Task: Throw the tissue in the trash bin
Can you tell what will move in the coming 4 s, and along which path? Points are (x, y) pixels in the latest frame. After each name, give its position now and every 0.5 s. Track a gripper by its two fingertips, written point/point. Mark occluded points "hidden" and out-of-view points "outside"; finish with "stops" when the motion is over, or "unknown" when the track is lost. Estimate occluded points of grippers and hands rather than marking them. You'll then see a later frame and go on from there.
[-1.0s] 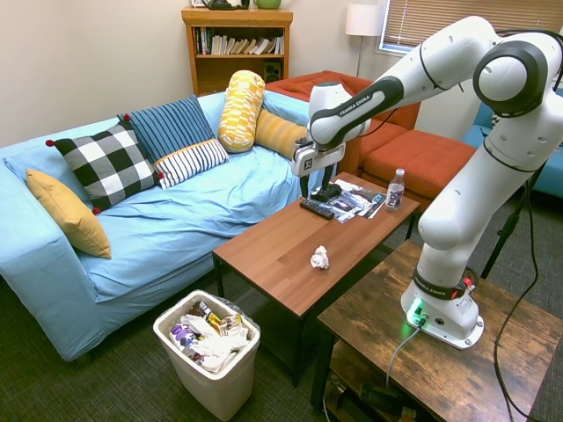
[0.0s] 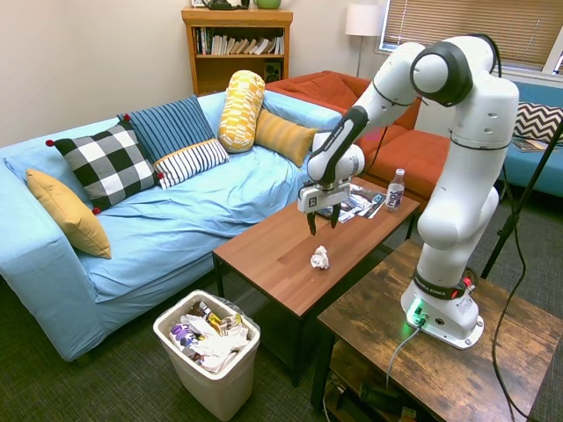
crumpled white tissue: (319, 258) (320, 258) (321, 258) (321, 258) (314, 259) (307, 260) (270, 269) (234, 301) (224, 320)
robot gripper: (313, 235)/(333, 228) (314, 246)/(331, 239) (314, 256)/(330, 251) (315, 266)/(329, 262) (313, 266)/(322, 261) (311, 266)/(315, 260) (275, 273)/(277, 266) (234, 306)/(238, 299) (220, 328)/(229, 315)

